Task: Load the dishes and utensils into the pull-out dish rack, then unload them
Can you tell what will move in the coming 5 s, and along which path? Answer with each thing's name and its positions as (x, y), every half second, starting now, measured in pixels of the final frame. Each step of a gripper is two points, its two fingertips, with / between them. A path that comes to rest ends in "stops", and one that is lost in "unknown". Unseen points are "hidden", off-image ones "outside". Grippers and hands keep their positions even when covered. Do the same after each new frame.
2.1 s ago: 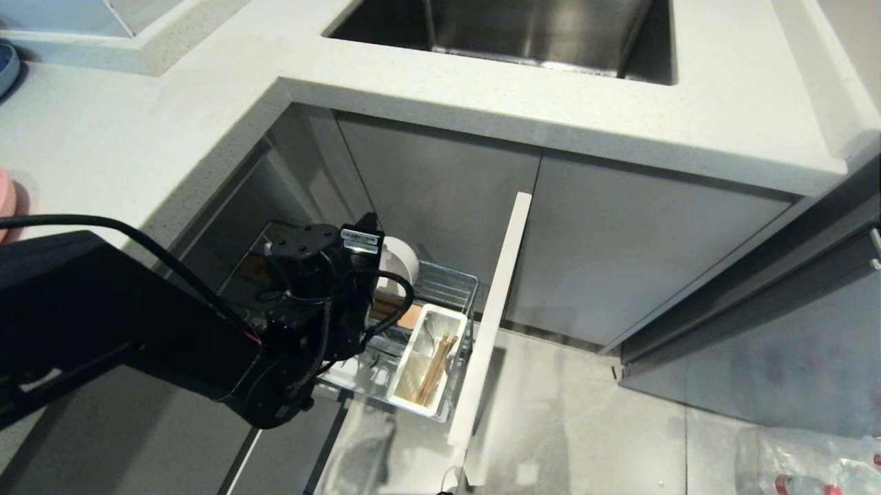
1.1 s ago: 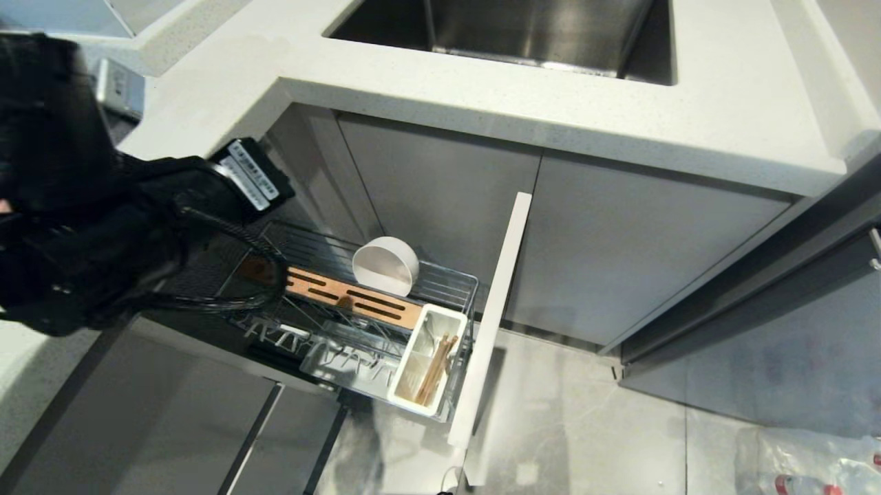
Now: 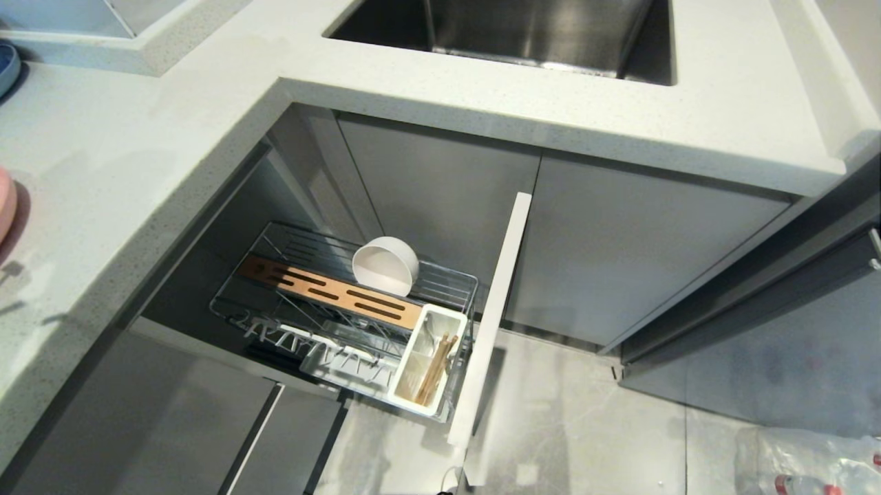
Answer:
wooden chopsticks: hidden hidden hidden hidden hidden hidden hidden hidden hidden (13, 152) (121, 319)
robot's left gripper: outside outside outside outside outside outside outside outside outside (8, 233)/(14, 220) (105, 393)/(108, 383)

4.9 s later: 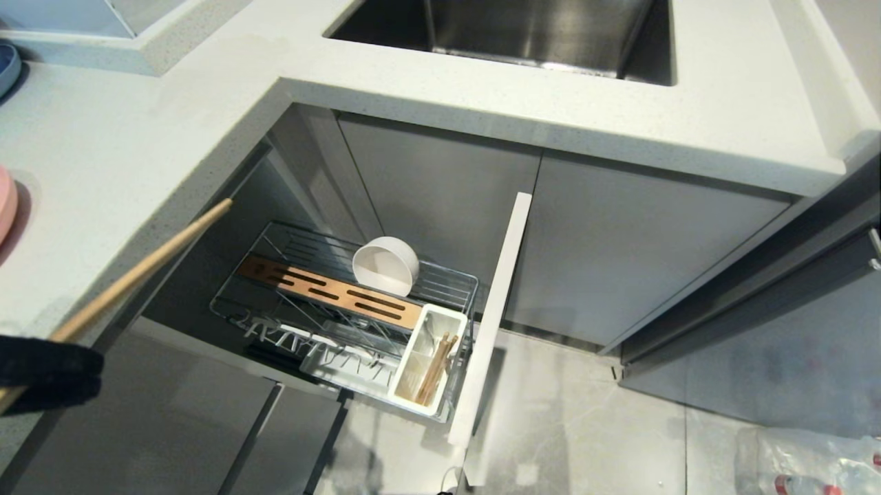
wooden chopsticks: (105, 302) (228, 426) (301, 451) (346, 436) (382, 410) (389, 404) (396, 402) (401, 398) stops
robot's left gripper: (92, 370)/(94, 360) outside/(210, 490) (311, 483)/(321, 476) (367, 464)/(377, 459) (387, 430)/(395, 425) (391, 422)/(398, 417) (398, 422)/(405, 418) (396, 420)/(403, 415) (391, 421)/(404, 412) (374, 431)/(421, 399) (361, 408)/(406, 378)

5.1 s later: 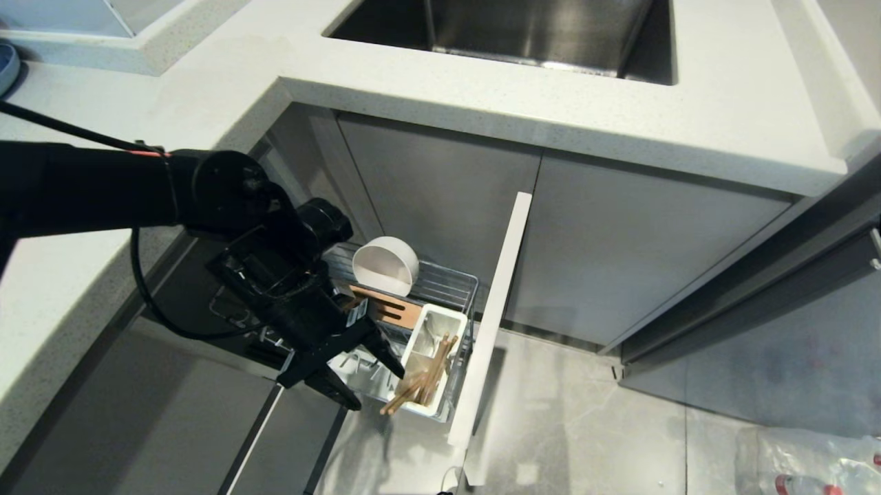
robot's left gripper: (360, 403)/(400, 376) (342, 361)/(344, 360) (170, 258)/(172, 256) outside outside outside outside outside outside outside outside

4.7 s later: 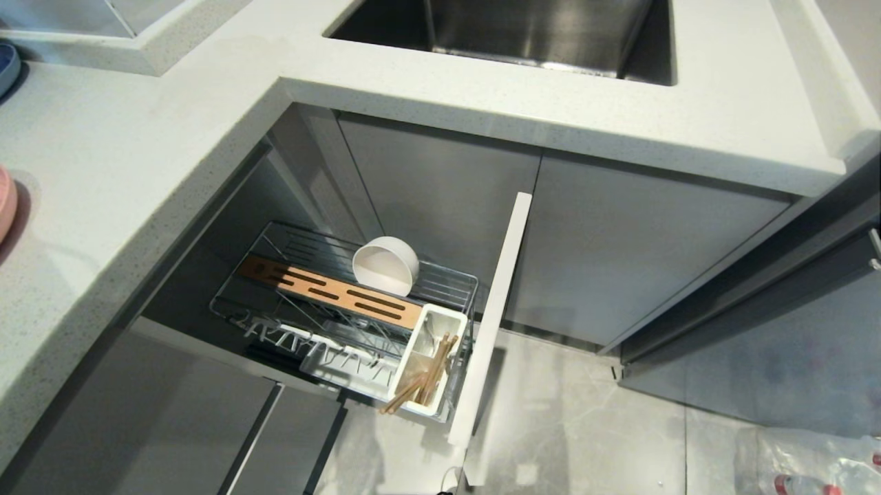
metal spoon: hidden hidden hidden hidden hidden hidden (11, 132) (106, 220) (215, 321) (337, 335) (386, 337)
robot's left gripper: outside outside outside outside outside outside outside (81, 263)/(82, 261) (219, 351)/(220, 351) (345, 345)/(347, 344) (393, 356)/(395, 355)

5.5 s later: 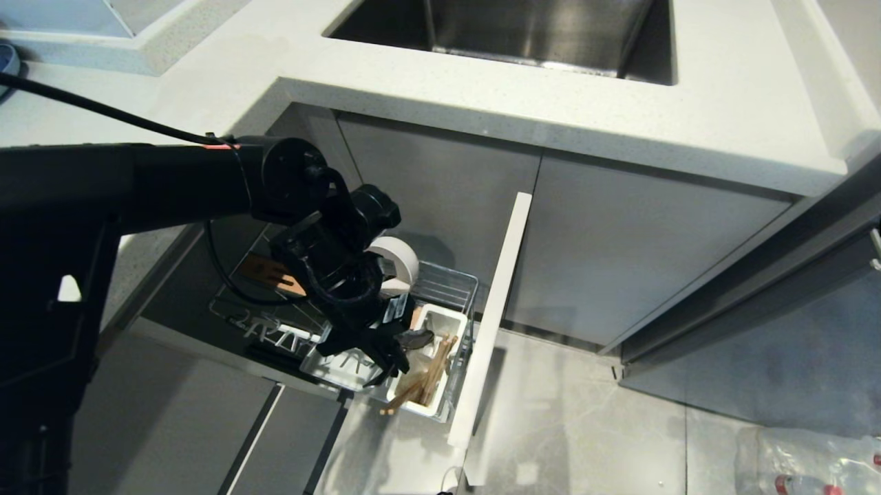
metal spoon: (399, 355) (409, 355) (419, 354) (424, 353) stops
robot's left gripper: (401, 371)/(403, 370) (411, 370)/(413, 370) (423, 366)/(425, 366) (428, 363)/(430, 362) (427, 360)/(428, 360) (428, 361)/(429, 361) (416, 365)/(440, 357) (402, 358)/(448, 344) (383, 341)/(434, 328) (384, 322)/(386, 321) (301, 264)/(303, 263)

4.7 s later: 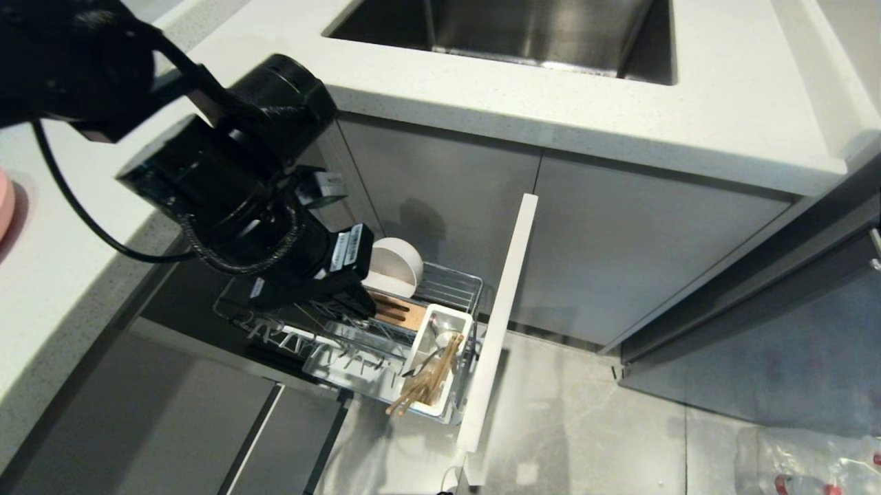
robot's left gripper: (368, 311)/(370, 311) (228, 227)/(230, 226) outside outside outside outside/(1, 161) outside/(21, 174) outside/(27, 179) outside/(1, 195) outside outside

